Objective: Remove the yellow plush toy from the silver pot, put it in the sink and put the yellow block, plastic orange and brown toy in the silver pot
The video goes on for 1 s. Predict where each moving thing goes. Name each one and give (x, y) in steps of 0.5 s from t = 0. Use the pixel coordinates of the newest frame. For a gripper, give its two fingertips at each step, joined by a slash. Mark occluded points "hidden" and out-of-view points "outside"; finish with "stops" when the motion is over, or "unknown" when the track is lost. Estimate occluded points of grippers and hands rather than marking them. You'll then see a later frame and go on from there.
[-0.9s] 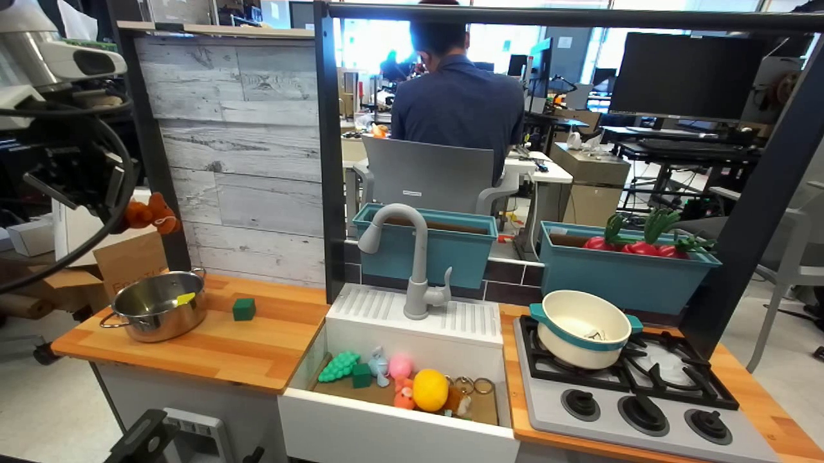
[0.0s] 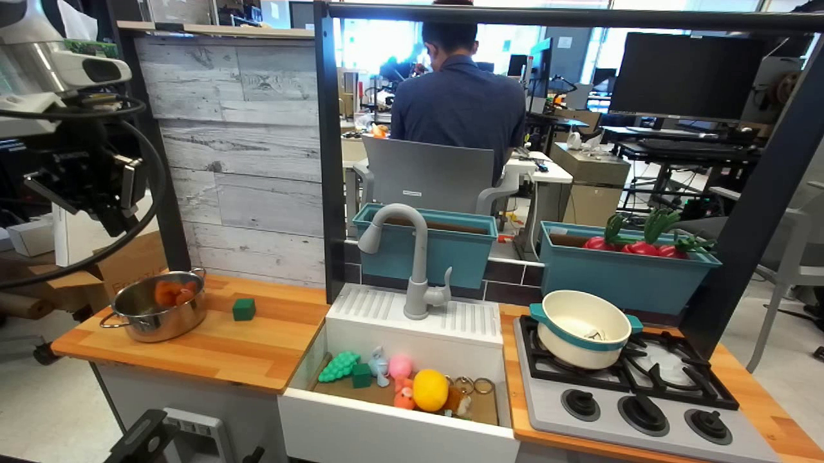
brown plush toy: (174, 295) (152, 302) (152, 302)
gripper: (136, 230)/(121, 232) (152, 220)/(103, 227) (157, 214)/(96, 223)

